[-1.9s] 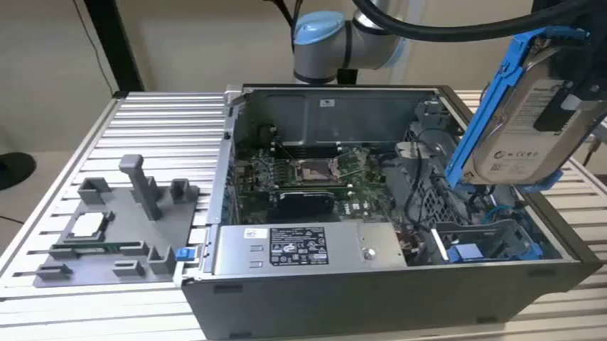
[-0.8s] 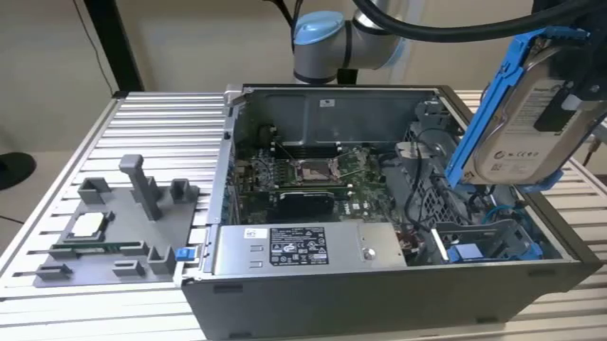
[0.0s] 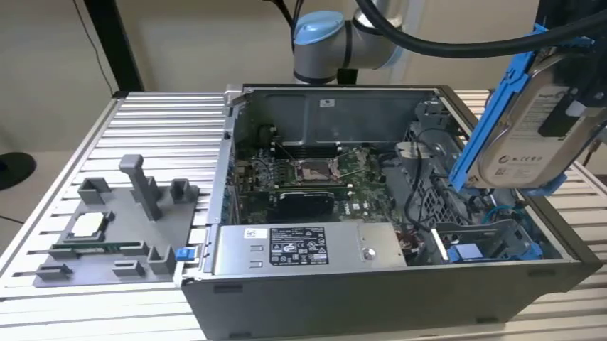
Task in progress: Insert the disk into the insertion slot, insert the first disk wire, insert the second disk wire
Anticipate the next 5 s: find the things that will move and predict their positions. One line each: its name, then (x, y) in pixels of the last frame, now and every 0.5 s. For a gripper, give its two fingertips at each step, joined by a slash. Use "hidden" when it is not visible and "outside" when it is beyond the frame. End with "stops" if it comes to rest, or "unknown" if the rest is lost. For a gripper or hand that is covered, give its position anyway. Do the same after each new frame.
hard disk in blue caddy: (532, 118) (532, 126) (532, 133) (531, 140) (531, 147) (529, 152) (528, 153) (525, 159) (521, 165) (516, 171) (512, 178)
gripper: (540, 123)/(540, 123) (542, 129)/(542, 129) (544, 135)/(544, 135) (543, 144)/(543, 144) (540, 153)/(540, 153) (538, 158)/(538, 158) (537, 159)/(537, 159) (534, 163)/(534, 163) (531, 169)/(531, 169) (527, 175)/(527, 175) (522, 180)/(522, 180)

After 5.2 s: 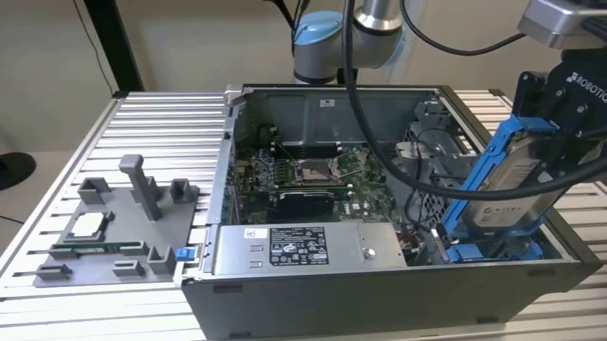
hard disk in blue caddy: (510, 180) (507, 184) (505, 187) (502, 191) (498, 196) (495, 201) (491, 206) (475, 228) (465, 244) (462, 249) (459, 255)
gripper: (520, 182)/(520, 182) (516, 186)/(516, 186) (515, 188)/(515, 188) (513, 192)/(513, 192) (510, 196)/(510, 196) (506, 201)/(506, 201) (502, 206)/(502, 206) (499, 210)/(499, 210) (488, 173)/(531, 232) (494, 162)/(540, 220) (480, 157)/(523, 215)

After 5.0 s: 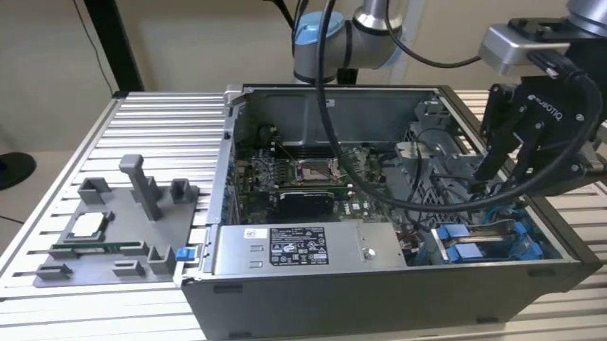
gripper: (480, 157)/(523, 215) (468, 154)/(506, 208) (464, 154)/(504, 207) (477, 187)/(477, 187) (477, 187)/(477, 187) (477, 188)/(477, 188) (477, 188)/(477, 188) (477, 188)/(477, 188) (482, 189)/(482, 189) (491, 190)/(491, 190) (496, 193)/(496, 193)

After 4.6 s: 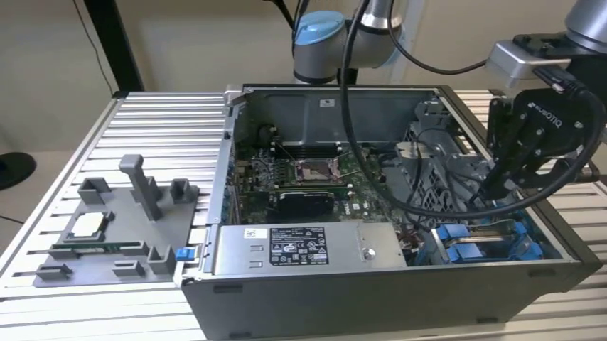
black disk wire: (465, 182) (469, 184) (472, 185) (475, 187) stops
gripper: (492, 191)/(492, 191) (497, 194)/(497, 194) (503, 198)/(503, 198) (506, 201)/(506, 201) (506, 202)/(506, 202) (505, 202)/(505, 202) (502, 202)/(502, 202) (503, 202)/(503, 202) (505, 207)/(505, 207) (504, 211)/(504, 211) (503, 213)/(503, 213)

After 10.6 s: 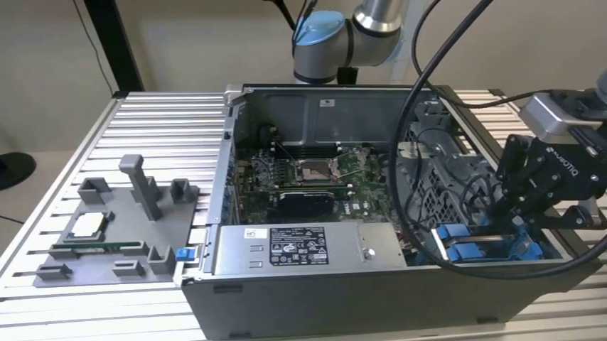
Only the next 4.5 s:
gripper: (488, 188)/(525, 246) (492, 181)/(530, 239) (495, 175)/(535, 233) (496, 174)/(536, 232) (497, 173)/(537, 231) (498, 170)/(537, 229) (501, 165)/(538, 224) (504, 161)/(541, 220) (510, 158)/(547, 217) (513, 158)/(551, 216)

